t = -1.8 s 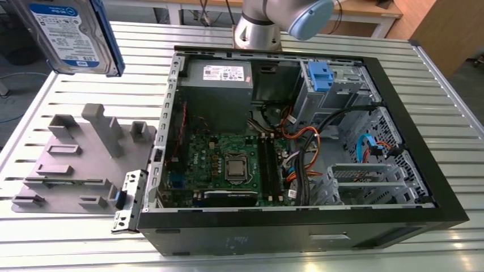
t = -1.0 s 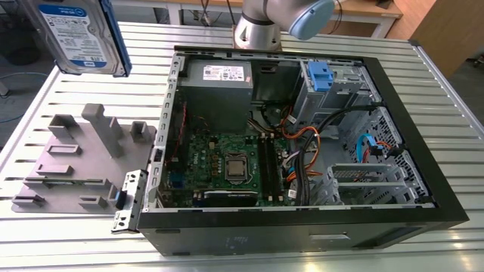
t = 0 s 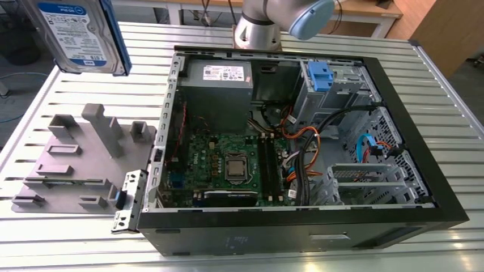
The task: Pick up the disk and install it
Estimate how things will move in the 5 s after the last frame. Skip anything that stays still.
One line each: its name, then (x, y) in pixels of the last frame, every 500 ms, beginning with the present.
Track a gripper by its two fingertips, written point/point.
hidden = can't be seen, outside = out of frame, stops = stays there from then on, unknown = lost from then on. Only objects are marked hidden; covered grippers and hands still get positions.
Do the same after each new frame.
hard disk in blue caddy: (78, 29) (77, 28) (77, 27) (79, 27) (82, 27) (84, 27) (85, 27) (86, 27) (88, 27) (92, 28) (95, 28)

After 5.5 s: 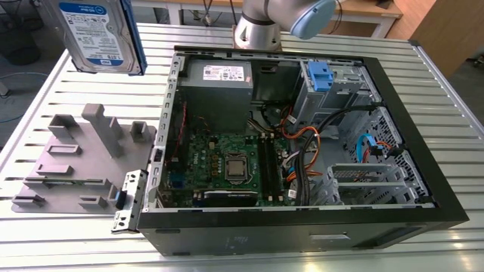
hard disk in blue caddy: (98, 28) (98, 28) (99, 28) (100, 28) (102, 28) (104, 28) (104, 28) (106, 29) (109, 29) (113, 29) (118, 29)

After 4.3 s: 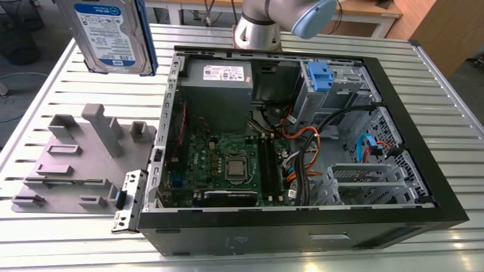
hard disk in blue caddy: (111, 29) (116, 29) (121, 30) (128, 30) (134, 31) (142, 32) (150, 32) (158, 33) (166, 34) (174, 35) (182, 35)
black robot gripper: outside outside (103, 1)/(108, 0) (110, 2)/(115, 0) (118, 3)/(123, 0) (127, 4)/(131, 0) (137, 5)/(141, 1) (147, 6)/(150, 1) (157, 7)/(159, 2) (166, 8)/(168, 3) (175, 9)/(177, 4)

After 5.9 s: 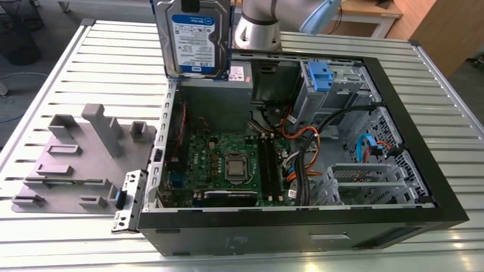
hard disk in blue caddy: (196, 37) (204, 38) (212, 38) (221, 39) (229, 39) (237, 40) (245, 41) (253, 42) (260, 42) (266, 43) (270, 43)
black robot gripper: (191, 11)/(192, 5) (200, 12)/(201, 6) (210, 13)/(210, 7) (219, 13)/(220, 7) (229, 14)/(229, 8) (238, 15)/(238, 9) (246, 16)/(246, 10) (255, 17)/(254, 11) (264, 18)/(262, 12) (270, 19)/(268, 12) (275, 19)/(273, 13)

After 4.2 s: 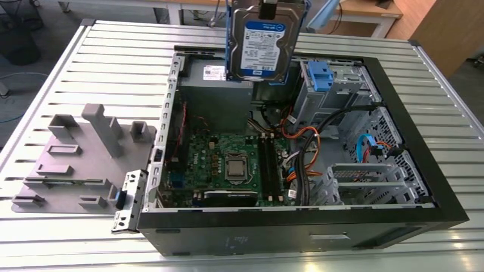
hard disk in blue caddy: (263, 42) (268, 43) (272, 43) (276, 44) (279, 44) (280, 45) (280, 46) (280, 47) (281, 50) (282, 52) (283, 54)
black robot gripper: (267, 18)/(265, 12) (272, 19)/(270, 13) (277, 19)/(276, 13) (282, 20)/(281, 14) (285, 21)/(284, 15) (286, 22)/(284, 16) (286, 23)/(285, 17) (287, 25)/(285, 18) (287, 27)/(286, 20) (288, 30)/(287, 23) (289, 33)/(288, 26)

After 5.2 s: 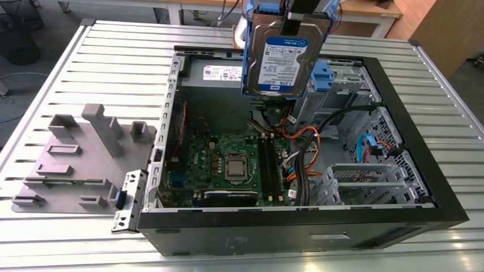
hard disk in blue caddy: (283, 55) (283, 57) (284, 58) (284, 59) (285, 61) (285, 62) (285, 63) (285, 64) (286, 66) stops
black robot gripper: (290, 34)/(288, 27) (290, 36)/(289, 29) (291, 37)/(289, 30) (291, 39)/(290, 31) (291, 40)/(290, 33) (292, 42)/(290, 34) (292, 43)/(290, 35) (292, 45)/(291, 37) (293, 46)/(291, 39) stops

